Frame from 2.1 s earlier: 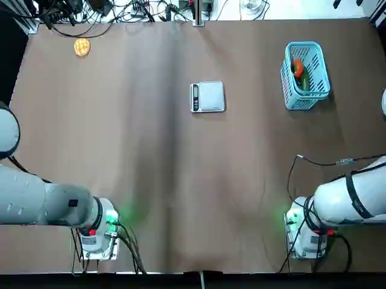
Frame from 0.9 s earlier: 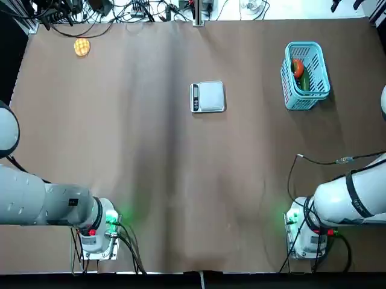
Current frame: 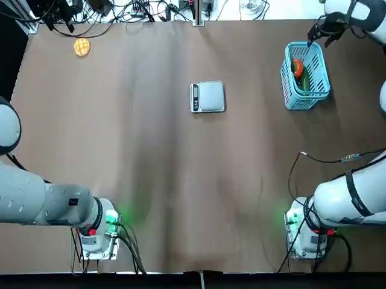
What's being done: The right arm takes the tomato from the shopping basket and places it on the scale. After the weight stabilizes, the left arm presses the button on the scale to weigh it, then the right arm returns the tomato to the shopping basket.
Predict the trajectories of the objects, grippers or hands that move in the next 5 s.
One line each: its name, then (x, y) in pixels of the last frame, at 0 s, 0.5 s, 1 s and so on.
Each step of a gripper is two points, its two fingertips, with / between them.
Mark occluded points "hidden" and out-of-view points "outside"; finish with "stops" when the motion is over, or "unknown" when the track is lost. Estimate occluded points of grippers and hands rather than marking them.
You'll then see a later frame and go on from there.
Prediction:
left gripper: (52, 30)/(72, 32) (56, 29)/(71, 37) (69, 39)/(72, 40) (72, 40)/(75, 41) (75, 42)/(77, 42) (77, 44)/(79, 44) (81, 45)/(83, 46) (91, 45)/(93, 46) (100, 44)/(103, 45) (106, 42)/(108, 42) (112, 39)/(114, 39)
right gripper: (308, 46)/(326, 46) (301, 52)/(316, 53) (298, 56)/(313, 56) (296, 60)/(310, 60) (294, 64)/(308, 64) (293, 68)/(306, 68) (293, 69)/(306, 69) (293, 70)/(305, 70) (293, 69)/(304, 69) stops

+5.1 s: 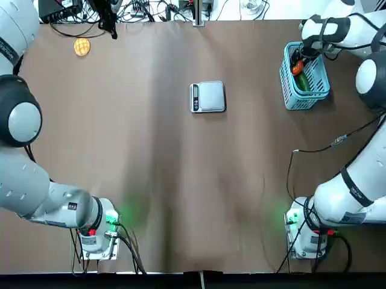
red tomato: (296, 67) (301, 61) (308, 52) (299, 43) (265, 48) (240, 61) (228, 74) (220, 84) stops
left gripper: (113, 39)/(116, 39) (114, 38)/(116, 38) (114, 38)/(116, 38) (114, 38)/(116, 38) (114, 38)/(116, 38) (124, 45)/(126, 45) (142, 57)/(144, 57) (156, 68)/(158, 68) (161, 75)/(164, 75) (163, 76)/(166, 76) (170, 81)/(172, 81)
right gripper: (293, 66)/(303, 66) (298, 61)/(308, 60) (305, 52)/(316, 50) (297, 42)/(308, 40) (262, 46)/(273, 46) (238, 60)/(249, 61) (226, 73)/(237, 74) (218, 83)/(228, 85) (217, 86)/(228, 89) (219, 83)/(231, 86) (234, 67)/(247, 70)

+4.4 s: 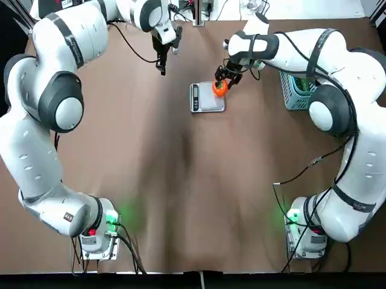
left gripper: (162, 75)/(165, 75) (168, 80)/(171, 80) (175, 85)/(177, 85) (181, 89)/(183, 89) (190, 95)/(193, 95) (194, 104)/(196, 104) (195, 108)/(197, 108) stops
right gripper: (217, 86)/(228, 89) (231, 70)/(244, 73) (245, 54)/(260, 57) (261, 38)/(278, 40) (290, 21)/(309, 19) (300, 12)/(321, 10) (309, 11)/(331, 7) (311, 11)/(333, 7) (313, 12)/(335, 8) (314, 13)/(336, 9) (315, 14)/(337, 10)

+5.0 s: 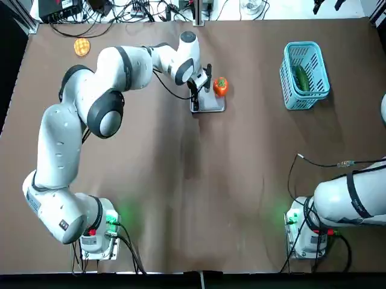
left gripper: (195, 110)/(198, 110) (195, 110)/(198, 110) (195, 110)/(198, 110) (195, 110)/(198, 110) (194, 106)/(196, 106) (187, 94)/(190, 94) (177, 81)/(180, 81) (155, 65)/(158, 65) (133, 49)/(136, 50) (107, 41)/(117, 43) (82, 33)/(99, 37)
right gripper: (315, 14)/(337, 10) (315, 14)/(337, 11) (315, 14)/(337, 11) (315, 14)/(337, 11) (313, 14)/(335, 11) (307, 14)/(328, 12) (293, 17)/(311, 17) (260, 37)/(273, 43) (231, 55)/(240, 67) (230, 63)/(237, 73) (228, 70)/(234, 80)

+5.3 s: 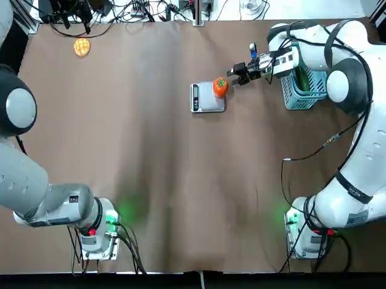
red tomato: (221, 87) (221, 87) (221, 87) (221, 87) (221, 87) (220, 87) (221, 84) (227, 74) (232, 64) (252, 51) (285, 45)
left gripper: (68, 28)/(89, 34) (62, 29)/(86, 28) (51, 27)/(74, 24) (48, 30)/(73, 25) (49, 31)/(74, 27) (50, 31)/(75, 27) stops
right gripper: (227, 74)/(232, 83) (225, 77)/(230, 86) (223, 79)/(227, 89) (220, 82)/(226, 91) (220, 83)/(226, 92) (219, 84)/(225, 92) (220, 81)/(226, 88) (225, 71)/(232, 78) (230, 61)/(238, 67) (249, 49)/(258, 52) (281, 44)/(291, 43)

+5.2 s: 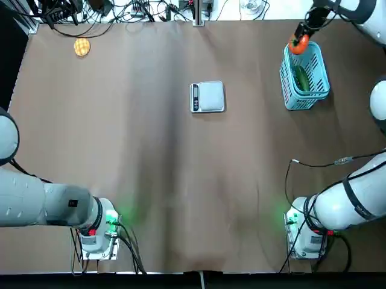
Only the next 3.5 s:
red tomato: (299, 44) (311, 49) (304, 66) (302, 76) (304, 79) stops
right gripper: (294, 44)/(305, 41) (306, 50)/(317, 45) (300, 66)/(312, 63) (298, 76)/(310, 72) (298, 79)/(310, 75) (297, 75)/(313, 70) (304, 55)/(320, 49) (318, 22)/(338, 15)

